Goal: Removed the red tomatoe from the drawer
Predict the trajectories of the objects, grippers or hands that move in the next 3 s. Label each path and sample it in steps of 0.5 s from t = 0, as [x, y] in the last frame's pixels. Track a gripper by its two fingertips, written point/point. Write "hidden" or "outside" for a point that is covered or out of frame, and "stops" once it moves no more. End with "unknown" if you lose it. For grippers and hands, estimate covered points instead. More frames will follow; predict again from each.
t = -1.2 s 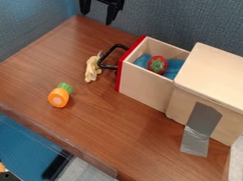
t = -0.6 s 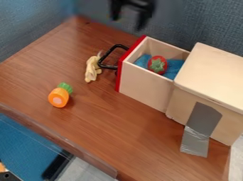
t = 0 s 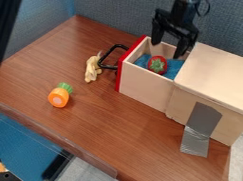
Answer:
red toy tomato: [157, 65] [158, 66] [158, 67] [155, 66] [142, 54] [125, 52] [98, 101]
black robot gripper: [154, 45]/[175, 58] [149, 59]/[169, 72] [150, 61]/[167, 71] [147, 60]/[163, 69] [134, 48]/[150, 57] [116, 46]/[132, 56] [90, 96]/[103, 109]

